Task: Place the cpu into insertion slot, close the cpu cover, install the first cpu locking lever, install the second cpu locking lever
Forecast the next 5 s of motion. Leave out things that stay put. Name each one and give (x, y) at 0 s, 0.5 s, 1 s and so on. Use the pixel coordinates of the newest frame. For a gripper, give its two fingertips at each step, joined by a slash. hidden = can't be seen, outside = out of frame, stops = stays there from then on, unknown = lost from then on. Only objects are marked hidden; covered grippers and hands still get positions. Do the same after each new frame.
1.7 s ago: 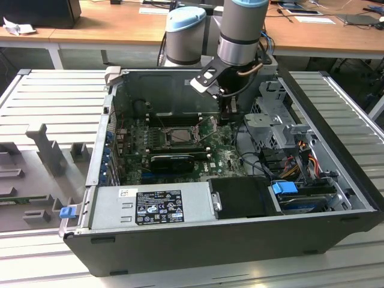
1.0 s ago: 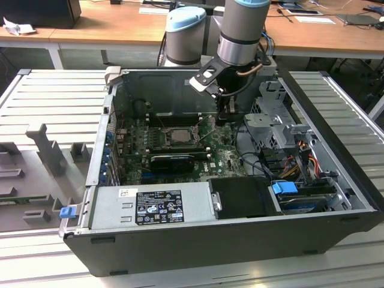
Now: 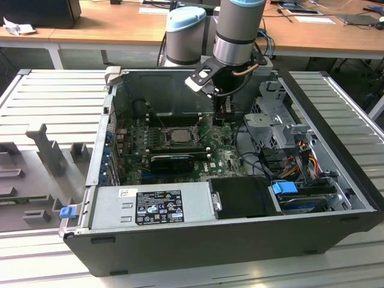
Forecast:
metal cpu cover: (203, 128) (201, 127) (200, 127) (199, 127) (198, 127) (196, 127) (192, 127) (187, 130) (182, 134) stops
gripper: (217, 125)/(217, 125) (214, 125)/(214, 125) (212, 125)/(212, 125) (210, 125)/(210, 125) (208, 126)/(208, 125) (205, 126)/(205, 125) (197, 126)/(197, 126) (195, 130)/(195, 130) (183, 133)/(183, 133) (179, 135)/(179, 135) (176, 136)/(176, 136)

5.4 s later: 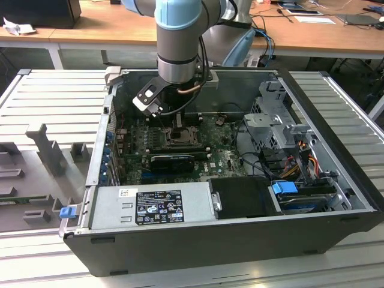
gripper: (176, 138)/(176, 138) (176, 136)/(176, 136) (177, 135)/(177, 135) (181, 135)/(181, 135) (181, 135)/(181, 135) (182, 134)/(182, 134) (182, 133)/(182, 133) (182, 131)/(182, 131) (182, 128)/(182, 128) (182, 124)/(182, 124) (182, 120)/(182, 120)

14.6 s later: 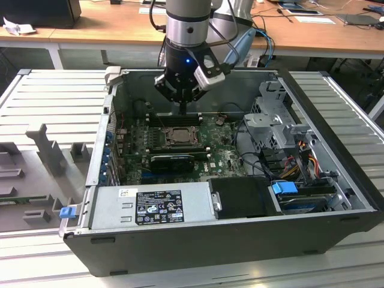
gripper: (183, 114)/(182, 114) (181, 115)/(181, 115) (175, 115)/(175, 115) (174, 117)/(174, 117) (171, 118)/(171, 118) (165, 119)/(165, 119) (158, 120)/(158, 120) (154, 120)/(154, 120) (152, 120)/(152, 120) (151, 120)/(150, 120) (150, 117)/(149, 117)

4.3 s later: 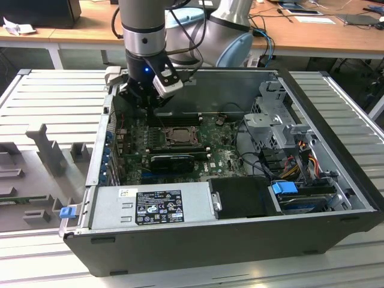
cpu locking lever: (161, 122) (161, 122) (161, 122) (161, 122) (161, 122) (161, 122) (161, 121) (163, 121) (164, 120) (170, 121) (178, 122)
gripper: (151, 120)/(151, 120) (150, 118)/(150, 118) (150, 117)/(149, 117) (150, 115)/(149, 115) (150, 115)/(150, 115) (152, 114)/(152, 114) (153, 114)/(153, 114) (155, 114)/(155, 114) (159, 114)/(159, 114) (165, 115)/(165, 115) (169, 115)/(169, 115)

